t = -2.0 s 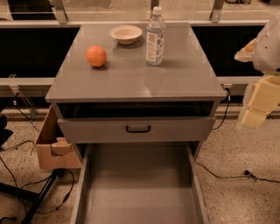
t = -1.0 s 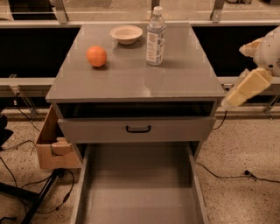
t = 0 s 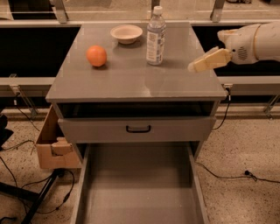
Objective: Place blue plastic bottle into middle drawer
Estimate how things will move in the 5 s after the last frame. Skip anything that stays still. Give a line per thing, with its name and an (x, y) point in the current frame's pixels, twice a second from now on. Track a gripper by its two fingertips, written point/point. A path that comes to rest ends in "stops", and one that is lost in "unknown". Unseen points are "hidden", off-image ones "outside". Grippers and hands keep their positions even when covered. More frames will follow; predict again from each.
clear plastic bottle with white cap: (156, 38) (156, 38) (156, 38) (156, 38) (156, 38) (156, 38) (156, 38) (154, 38) (149, 39) (166, 38) (197, 35)
robot gripper with yellow fingers: (189, 68)/(219, 34) (186, 66)/(216, 34) (183, 63)/(213, 34) (172, 50)/(202, 25) (162, 45)/(192, 23) (154, 45)/(181, 24) (145, 45)/(171, 25) (141, 39)/(163, 23) (138, 32)/(153, 21) (157, 31)/(173, 20) (186, 26)/(202, 15)

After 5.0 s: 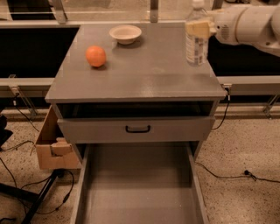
clear plastic bottle with white cap: (197, 35) (234, 37) (243, 61) (238, 93) (229, 126) (224, 130) (213, 136) (180, 158) (161, 169) (147, 175) (138, 177)
robot gripper with yellow fingers: (186, 26)/(202, 15) (221, 27)/(238, 15) (233, 51)/(248, 42) (232, 85)/(248, 78) (224, 120)/(245, 113) (219, 126)/(240, 118) (208, 133)/(229, 123) (174, 158)/(193, 146) (154, 169)/(171, 156) (140, 174)/(156, 162) (130, 175)/(145, 164)

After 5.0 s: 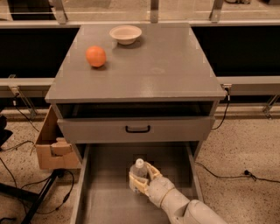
clear plastic bottle with white cap: (138, 177) (133, 179) (129, 181) (126, 184) (125, 184) (125, 184) (124, 185) (129, 164) stops
robot gripper with yellow fingers: (130, 175)/(145, 164) (125, 177)/(140, 166) (122, 179)/(137, 168) (118, 181)/(134, 171) (118, 181)/(133, 171) (117, 181)/(133, 171) (115, 182)/(132, 171) (108, 192)/(144, 167) (108, 192)/(143, 166) (109, 201)/(143, 173) (116, 216)/(145, 184)

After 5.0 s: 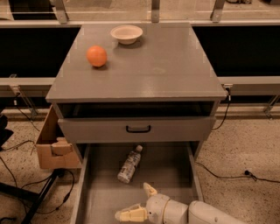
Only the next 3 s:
robot gripper with yellow fingers: (116, 216)/(145, 184) (125, 209)/(155, 175) (134, 193)/(167, 157) (139, 189)/(170, 149) (144, 185)/(174, 140) (154, 177)/(181, 128) (173, 162)/(195, 109)

